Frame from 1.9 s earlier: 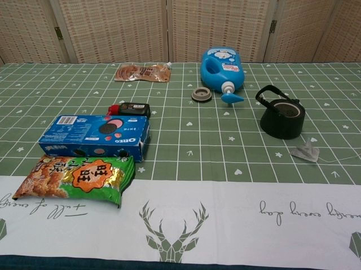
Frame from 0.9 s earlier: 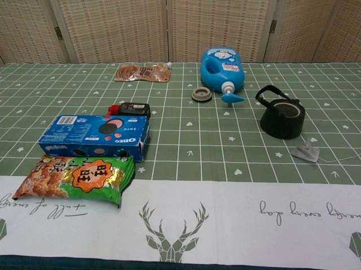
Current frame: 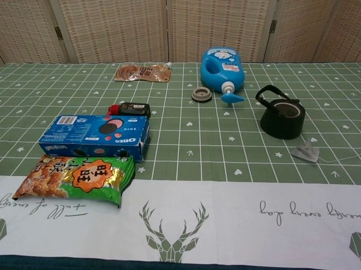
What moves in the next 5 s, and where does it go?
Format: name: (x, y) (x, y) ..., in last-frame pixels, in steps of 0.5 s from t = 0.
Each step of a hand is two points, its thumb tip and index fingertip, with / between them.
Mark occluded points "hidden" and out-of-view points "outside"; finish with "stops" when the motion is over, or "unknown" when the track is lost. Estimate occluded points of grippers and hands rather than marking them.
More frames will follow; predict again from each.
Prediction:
translucent pyramid tea bag: (306, 152) (306, 152) (306, 152) (306, 152) (306, 152) (306, 152) (306, 148) (303, 126) (297, 104) (295, 96) (291, 107)
black and silver robot hand: outside outside outside outside outside outside outside outside (326, 30)/(328, 22) (321, 24)/(324, 17) (322, 50)/(325, 44)

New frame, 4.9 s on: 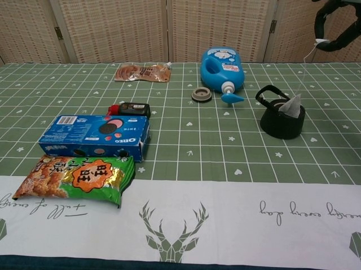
black and silver robot hand: (317, 46)/(320, 39) (341, 68)/(344, 62) (343, 83)/(340, 77) outside outside (349, 141)/(316, 107) (324, 140)/(290, 108) (314, 141)/(283, 111) (309, 142)/(281, 113) (327, 125)/(294, 92) outside

